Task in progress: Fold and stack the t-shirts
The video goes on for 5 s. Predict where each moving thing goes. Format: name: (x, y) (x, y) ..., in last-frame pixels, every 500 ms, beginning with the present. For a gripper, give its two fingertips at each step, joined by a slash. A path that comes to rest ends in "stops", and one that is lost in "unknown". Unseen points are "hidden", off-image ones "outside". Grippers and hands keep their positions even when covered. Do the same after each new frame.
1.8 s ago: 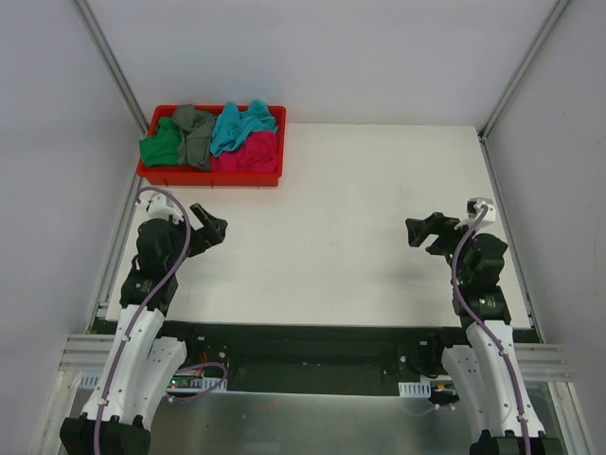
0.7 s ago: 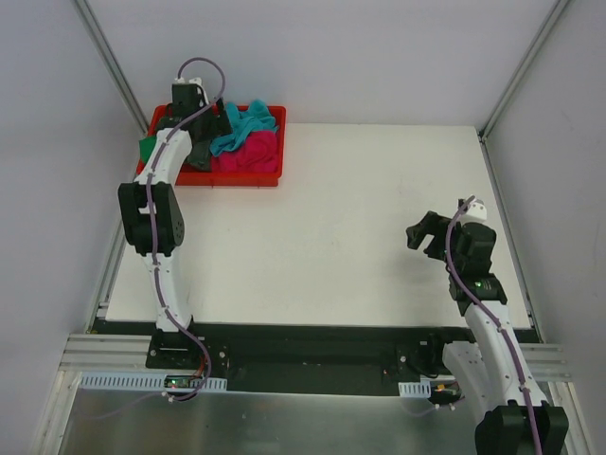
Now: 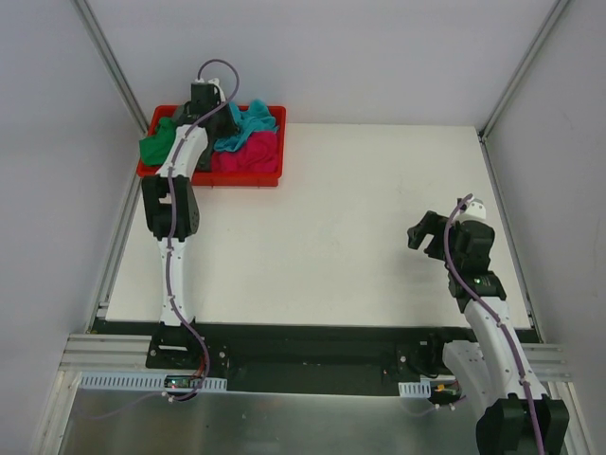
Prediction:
teal t-shirt: (242, 126) (273, 159) (314, 212) (320, 232) (326, 252) (330, 264) (329, 266) (325, 263) (321, 237) (320, 213) (326, 233)
robot's left gripper: (239, 129)/(240, 129) (241, 33)/(242, 33) (316, 107)/(316, 107) (289, 197)/(316, 200) (256, 232)/(286, 233) (278, 217)/(298, 215) (291, 220)/(292, 220) (270, 238)/(271, 238) (256, 213)/(257, 213) (203, 185)/(204, 185) (219, 179)/(229, 180)
robot's right gripper: (410, 230)/(439, 237) (412, 224)/(441, 231) (420, 221)/(451, 227) (413, 228)/(442, 235) (379, 269)/(404, 272) (366, 311)/(389, 308) (362, 304)/(376, 303) (369, 302)/(369, 302) (396, 245)/(396, 245) (455, 183)/(455, 183) (461, 155)/(461, 155)

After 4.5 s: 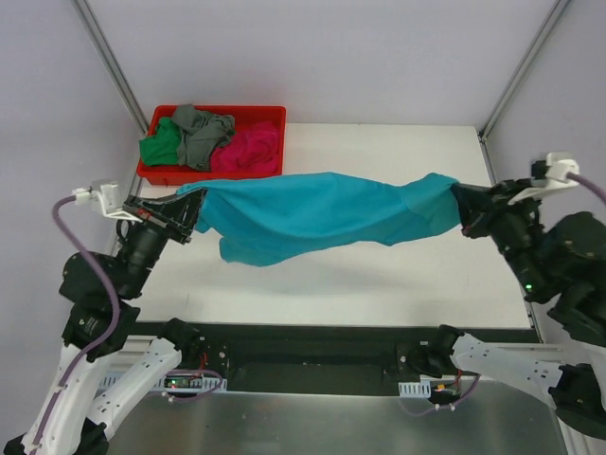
teal t-shirt: (320, 213) (326, 233) (331, 253) (334, 262) (346, 246) (367, 218) (369, 215) (369, 215) (369, 213) (363, 204) (345, 197)
robot's left gripper: (204, 185)/(205, 185) (217, 179)/(226, 180) (218, 232)/(249, 221) (199, 251)/(228, 235) (200, 253)/(228, 237) (229, 254)/(253, 240) (269, 242)/(271, 241) (267, 233)/(268, 233) (264, 236)/(265, 236) (257, 211)/(257, 210) (251, 155)/(251, 155)
robot's right gripper: (454, 184)/(454, 184) (462, 155)/(462, 155) (416, 201)/(447, 202) (313, 275)/(339, 262) (326, 263)/(354, 262) (358, 223)/(387, 225) (343, 291)/(372, 282) (335, 314)/(362, 299) (355, 295)/(356, 295) (392, 237)/(392, 237) (423, 163)/(423, 163)

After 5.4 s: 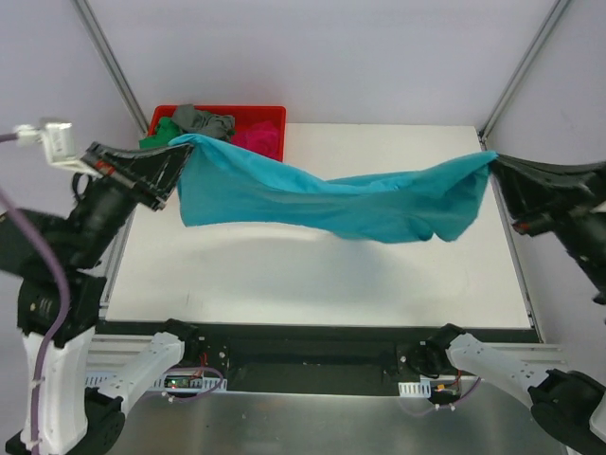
teal t-shirt: (328, 196) (339, 231) (359, 163) (377, 176) (372, 212) (372, 212) (372, 213) (370, 215) (365, 220) (359, 225) (357, 228)
robot's left gripper: (193, 139)/(194, 140) (227, 92)/(227, 92) (258, 55)/(259, 55) (267, 221)/(268, 220) (247, 257)/(272, 250) (264, 265)/(279, 260) (271, 261)/(279, 258) (274, 262)/(275, 262) (263, 270)/(264, 270) (240, 259)/(244, 256) (222, 258)/(250, 244)
robot's right gripper: (487, 152)/(487, 152) (475, 85)/(475, 85) (506, 40)/(506, 40) (438, 224)/(442, 223) (421, 272)/(456, 282) (412, 267)/(445, 278) (411, 269)/(443, 281) (411, 270)/(443, 282) (399, 284)/(431, 295) (366, 297)/(394, 303) (343, 309)/(371, 299)

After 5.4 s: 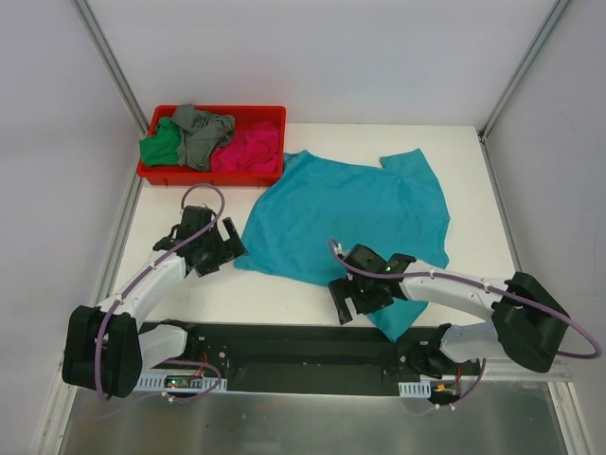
teal t-shirt: (355, 230) (357, 232) (356, 230) (357, 220) (358, 213) (358, 211) (358, 210) (355, 220) (358, 240) (360, 235) (362, 228)
robot's left gripper: (219, 266)/(246, 251) (225, 272)/(249, 258) (248, 264)/(248, 263) (252, 252)/(252, 252) (251, 253)/(252, 252) (251, 253)/(252, 252) (251, 253)/(252, 252) (246, 266)/(247, 266) (250, 294)/(250, 293) (255, 254)/(256, 254) (265, 228)/(266, 227)
robot's right gripper: (342, 322)/(370, 310) (356, 299)/(387, 296) (385, 266)/(412, 279) (394, 243)/(423, 254) (398, 298)/(419, 314) (402, 300)/(415, 308) (403, 287)/(404, 287) (417, 300)/(417, 300) (427, 314)/(427, 314) (424, 291)/(424, 291) (427, 249)/(427, 249)

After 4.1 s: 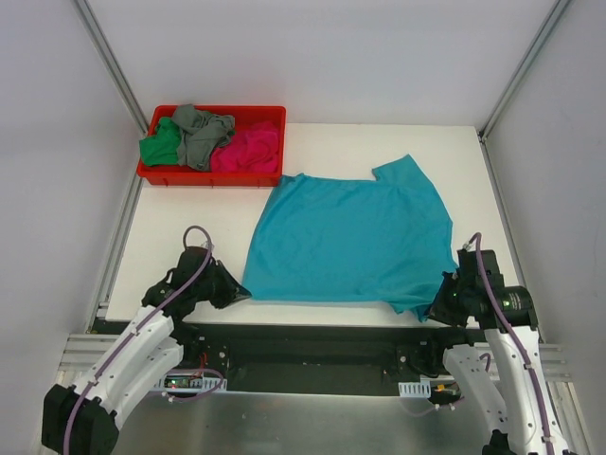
teal t-shirt: (358, 241) (360, 234) (363, 227) (363, 222) (365, 221) (365, 221) (365, 222) (363, 224) (355, 236) (347, 249) (346, 250)
robot's left gripper: (249, 293)/(249, 293) (258, 246)/(259, 246) (265, 225)/(265, 224) (261, 221)/(267, 217) (243, 233)/(270, 217) (249, 252)/(270, 241) (262, 246)/(262, 245) (260, 253)/(261, 252) (253, 308)/(256, 307) (222, 294)/(250, 276) (247, 277)/(259, 273)
robot's right gripper: (427, 315)/(427, 315) (425, 282)/(425, 282) (427, 244)/(427, 244) (432, 226)/(433, 226) (419, 232)/(449, 243) (425, 248)/(454, 263) (438, 266)/(459, 286) (447, 272)/(460, 285) (438, 256)/(462, 279) (403, 250)/(431, 262) (398, 230)/(425, 236)

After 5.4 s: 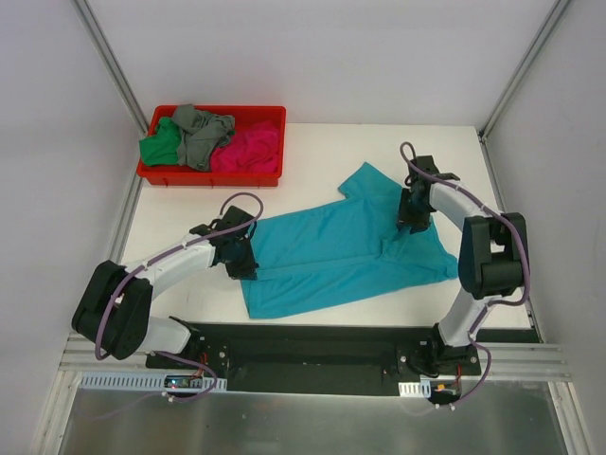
teal t-shirt: (346, 250) (346, 250) (340, 249) (330, 251) (328, 251) (328, 251) (325, 250) (324, 249) (327, 250) (333, 253) (340, 256)
robot's left gripper: (256, 277)/(256, 276) (255, 280)/(256, 280) (245, 283)/(246, 283) (228, 288)/(255, 272) (219, 275)/(248, 258) (215, 280)/(245, 264) (214, 280)/(245, 265) (231, 278)/(259, 263) (242, 291)/(269, 277) (242, 277)/(271, 266) (221, 225)/(246, 209)
robot's right gripper: (401, 229)/(411, 231) (412, 223)/(412, 223) (407, 218)/(408, 218) (391, 210)/(417, 213) (353, 220)/(381, 220) (352, 240)/(361, 238) (340, 234)/(347, 233) (353, 229)/(384, 227) (372, 251)/(401, 259) (393, 263)/(423, 274) (383, 164)/(412, 172)

